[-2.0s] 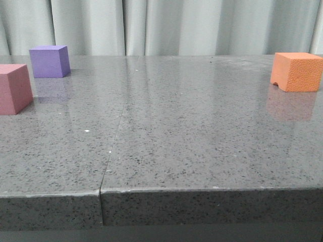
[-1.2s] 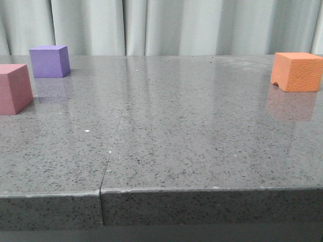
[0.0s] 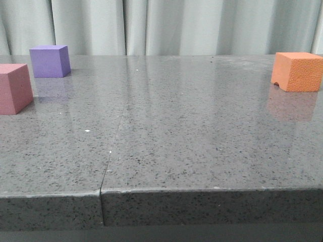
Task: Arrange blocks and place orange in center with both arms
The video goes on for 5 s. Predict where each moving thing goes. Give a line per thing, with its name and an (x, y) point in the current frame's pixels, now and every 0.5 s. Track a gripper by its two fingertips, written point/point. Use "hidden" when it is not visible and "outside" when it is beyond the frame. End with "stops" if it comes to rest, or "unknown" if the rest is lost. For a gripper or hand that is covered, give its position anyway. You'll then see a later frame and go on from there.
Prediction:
orange foam block: (297, 72) (297, 72) (297, 72) (297, 72) (297, 72) (295, 69) (284, 55) (233, 53) (185, 65) (183, 73) (183, 76)
right gripper: outside outside (315, 23)/(322, 24) (292, 37)/(322, 38) (278, 60)/(318, 59) (275, 73)/(311, 69) (262, 58)/(302, 53) (210, 55)/(251, 54) (163, 67)/(204, 69) (161, 71)/(203, 77) (168, 51)/(204, 58)

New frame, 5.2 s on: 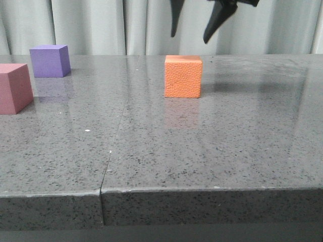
right gripper: (173, 37)/(205, 43) (187, 6)/(218, 18) (248, 7)/(263, 19) outside outside outside outside outside outside outside outside

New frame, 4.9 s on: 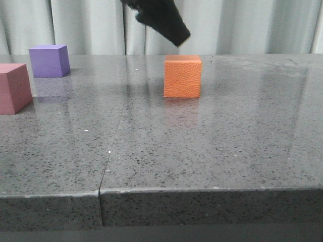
orange foam block: (183, 76) (182, 72) (181, 67) (167, 55) (101, 19) (45, 30) (29, 50) (30, 67) (30, 72) stops
left gripper: (184, 43)/(177, 35) (184, 50)/(177, 42) (185, 57)/(177, 49) (174, 55)/(165, 47) (114, 19)/(94, 14) (61, 30)/(29, 26) (46, 50)/(11, 46) (48, 64)/(11, 61) (47, 54)/(6, 49) (31, 11)/(0, 6) outside

